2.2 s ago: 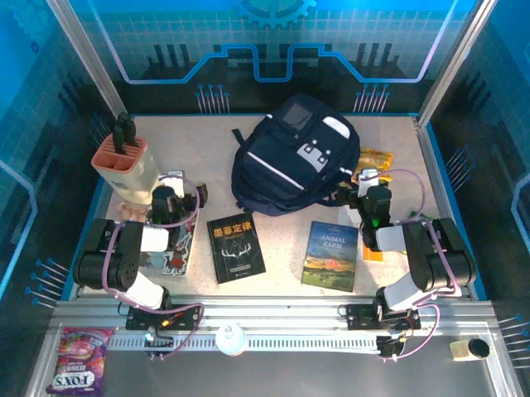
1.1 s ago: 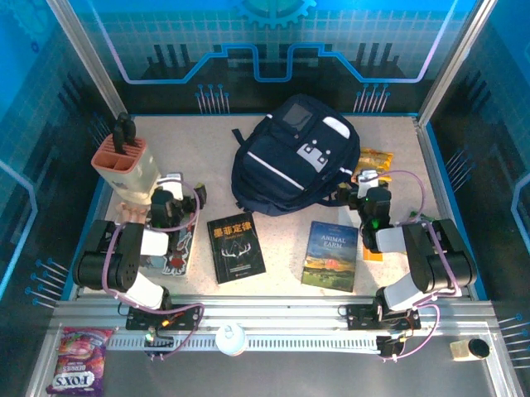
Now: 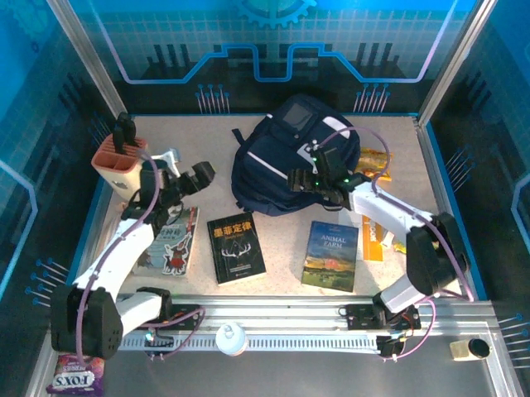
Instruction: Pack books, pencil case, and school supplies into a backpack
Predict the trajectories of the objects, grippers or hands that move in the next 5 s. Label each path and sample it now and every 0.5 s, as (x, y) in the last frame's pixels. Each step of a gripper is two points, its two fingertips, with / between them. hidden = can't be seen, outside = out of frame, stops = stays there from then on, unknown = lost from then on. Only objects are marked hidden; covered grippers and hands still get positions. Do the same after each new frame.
navy backpack: (295, 156) (292, 155) (283, 155) (257, 155) (259, 155) (259, 155) (259, 155) (259, 154) (263, 152) (268, 150) (267, 150)
left gripper: (210, 170)/(201, 184) (243, 173)/(232, 186) (264, 175)/(251, 187) (251, 174)/(237, 184) (273, 187)/(253, 186) (270, 195)/(257, 192) (269, 196)/(262, 194) (270, 192)/(266, 191) (272, 182)/(268, 180) (273, 169)/(269, 167) (271, 167)/(267, 165)
right gripper: (289, 179)/(300, 191) (291, 175)/(302, 186) (288, 171)/(300, 182) (281, 169)/(292, 181) (310, 171)/(319, 184) (315, 176)/(324, 189) (315, 176)/(324, 189) (314, 180)/(322, 192) (311, 180)/(318, 193) (306, 178)/(313, 189) (306, 174)/(312, 185)

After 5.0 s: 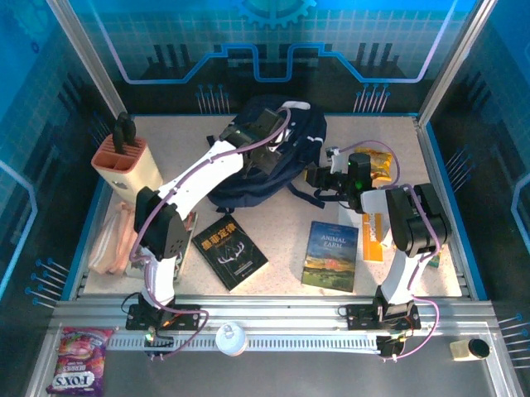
left gripper: (271, 167)/(267, 165) (271, 165)/(267, 164) (271, 165)/(266, 163) (270, 164)/(266, 163) (273, 162)/(269, 161) (280, 160)/(277, 160) (284, 159)/(280, 160) (283, 159)/(280, 160) (282, 159)/(279, 160) (282, 159)/(278, 160) (281, 179)/(278, 177)
right gripper: (306, 174)/(312, 185) (305, 170)/(311, 181) (301, 171)/(306, 178) (300, 172)/(302, 176) (291, 181)/(293, 184) (280, 195)/(283, 200) (285, 196)/(289, 203) (286, 184)/(293, 195) (287, 173)/(296, 188) (287, 175)/(293, 184) (282, 173)/(287, 179)

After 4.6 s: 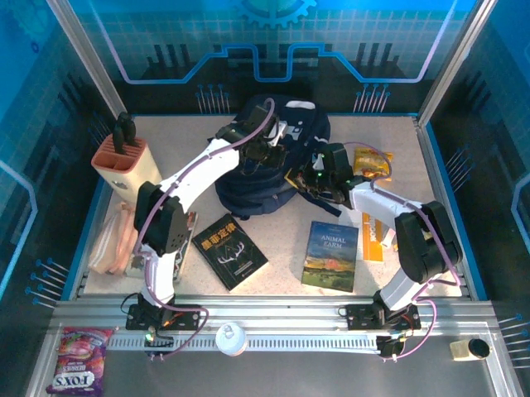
left gripper: (282, 159)/(278, 160) (281, 184)/(277, 181) (280, 202)/(277, 196) (279, 196)/(276, 192) (277, 197)/(276, 194) (276, 198)/(275, 196) (272, 199)/(271, 197) (269, 200)/(267, 198) (254, 199)/(252, 198) (255, 200)/(252, 200) (239, 196)/(235, 202)
right gripper: (287, 175)/(292, 183) (281, 173)/(285, 178) (277, 170)/(280, 175) (277, 170)/(280, 174) (277, 168)/(279, 172) (277, 168)/(279, 172) (277, 169)/(279, 173) (277, 169)/(279, 173) (277, 169)/(279, 173) (277, 169)/(279, 173) (284, 170)/(287, 174)

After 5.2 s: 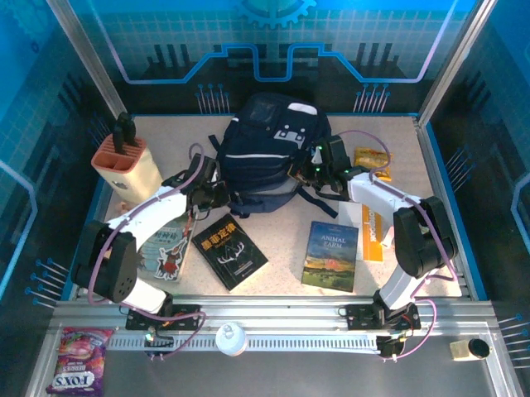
left gripper: (229, 193)/(224, 203) (238, 197)/(234, 204) (241, 196)/(237, 203) (244, 196)/(241, 201) (246, 195)/(243, 199) (247, 194)/(245, 197) (255, 194)/(253, 196) (263, 193)/(262, 196) (266, 197)/(264, 200) (257, 198)/(255, 200) (253, 198)/(252, 200)
right gripper: (289, 170)/(291, 175) (290, 170)/(292, 175) (290, 170)/(292, 175) (290, 170)/(292, 175) (290, 170)/(292, 175) (290, 170)/(292, 175) (294, 173)/(303, 183) (298, 176)/(313, 191) (282, 193)/(301, 211) (285, 193)/(297, 206) (295, 186)/(304, 197)

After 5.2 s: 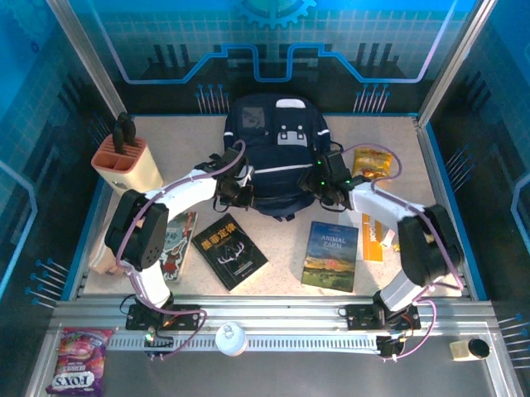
navy backpack: (277, 155) (279, 159) (279, 159) (275, 158) (271, 156) (266, 154) (258, 151) stops
Animal Farm book: (330, 256) (330, 256) (330, 256) (330, 256) (330, 256) (330, 256) (330, 256) (329, 255) (314, 243) (305, 236) (305, 236)
left gripper: (253, 198)/(251, 200) (265, 206)/(263, 209) (267, 208)/(265, 210) (255, 198)/(253, 200) (237, 182)/(235, 184) (230, 172)/(228, 177) (237, 168)/(227, 184) (259, 181)/(244, 197) (274, 191)/(255, 207) (286, 206)/(267, 221) (293, 215)/(276, 229)
right gripper: (299, 182)/(309, 194) (289, 192)/(307, 210) (285, 201)/(301, 219) (288, 204)/(299, 217) (294, 205)/(298, 213) (277, 198)/(285, 208) (260, 186)/(278, 201) (292, 216)/(306, 225) (294, 216)/(306, 225) (305, 211)/(316, 221) (318, 217)/(327, 226)

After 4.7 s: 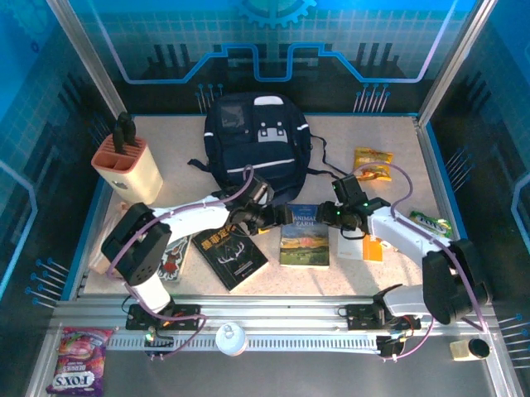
Animal Farm book: (305, 236) (305, 236) (305, 235) (309, 233) (312, 230) (286, 190) (264, 156) (271, 152) (287, 152) (306, 156) (336, 170)
left gripper: (291, 213)/(273, 227) (294, 216)/(278, 229) (297, 218)/(283, 230) (299, 217)/(289, 227) (301, 216)/(296, 224) (272, 183)/(269, 189) (249, 158)/(247, 164) (249, 155)/(243, 164) (252, 154)/(242, 168) (258, 158)/(243, 172) (277, 177)/(254, 176)
right gripper: (317, 213)/(327, 222) (318, 219)/(328, 228) (319, 224)/(328, 232) (321, 224)/(330, 232) (323, 223)/(332, 232) (316, 203)/(326, 217) (292, 177)/(300, 197) (288, 170)/(294, 188) (304, 171)/(308, 182) (321, 174)/(325, 179) (346, 186)/(349, 191)

